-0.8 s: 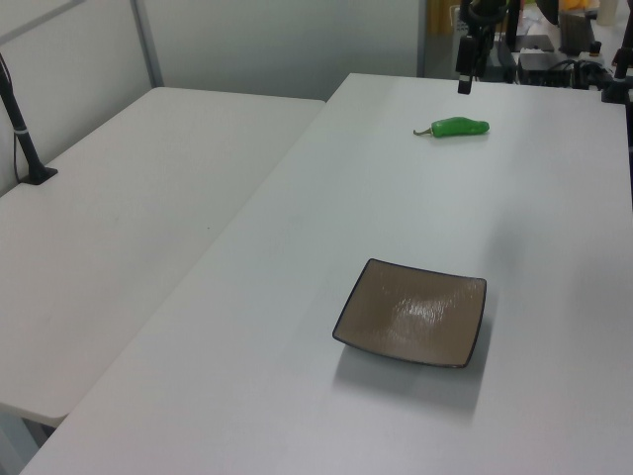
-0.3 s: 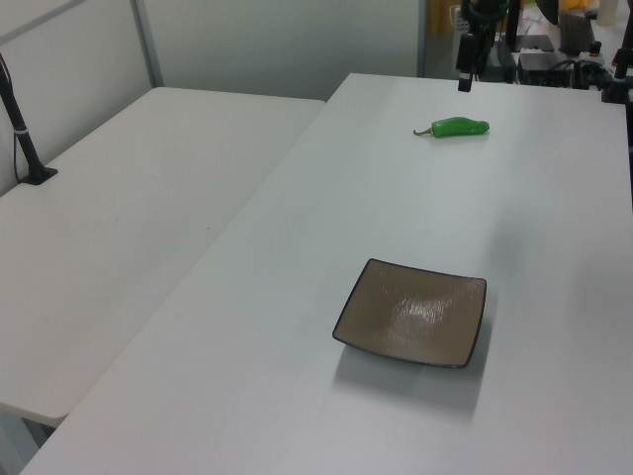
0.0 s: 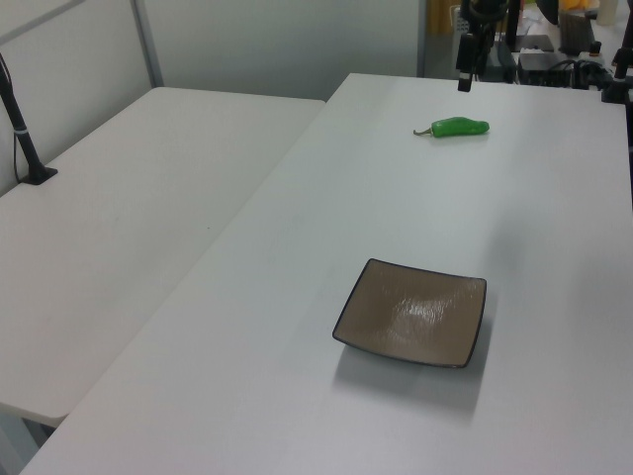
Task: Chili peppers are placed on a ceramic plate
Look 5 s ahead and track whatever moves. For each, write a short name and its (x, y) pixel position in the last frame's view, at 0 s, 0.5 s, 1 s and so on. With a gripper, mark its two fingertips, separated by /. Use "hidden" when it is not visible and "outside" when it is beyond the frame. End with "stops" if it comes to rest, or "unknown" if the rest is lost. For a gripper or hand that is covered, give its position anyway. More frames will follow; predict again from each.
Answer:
gripper: (478, 75)/(465, 92) (463, 73)/(453, 95) (454, 57)/(445, 80) (448, 61)/(436, 84) (449, 85)/(437, 108) (457, 93)/(444, 116) (460, 102)/(448, 124) (460, 111)/(448, 133) (456, 119)/(450, 130) (455, 119)/(449, 129) (448, 114)/(442, 123)

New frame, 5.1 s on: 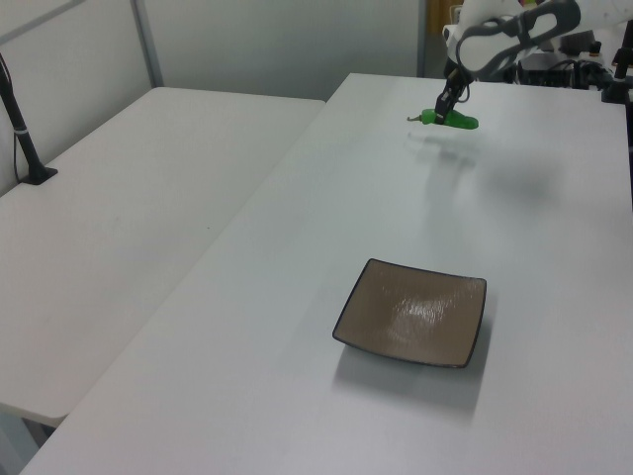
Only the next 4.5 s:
green chili pepper: (447, 119) (434, 121) (427, 128) (409, 158) (407, 199) (415, 268) (423, 330) stops
gripper: (447, 115)/(440, 123) (433, 120)/(426, 126) (427, 129)/(418, 134) (409, 159)/(400, 163) (400, 196)/(390, 202) (411, 252)/(403, 262) (423, 259)/(407, 283) (436, 240)/(428, 269) (475, 151)/(471, 180) (485, 107)/(475, 130)

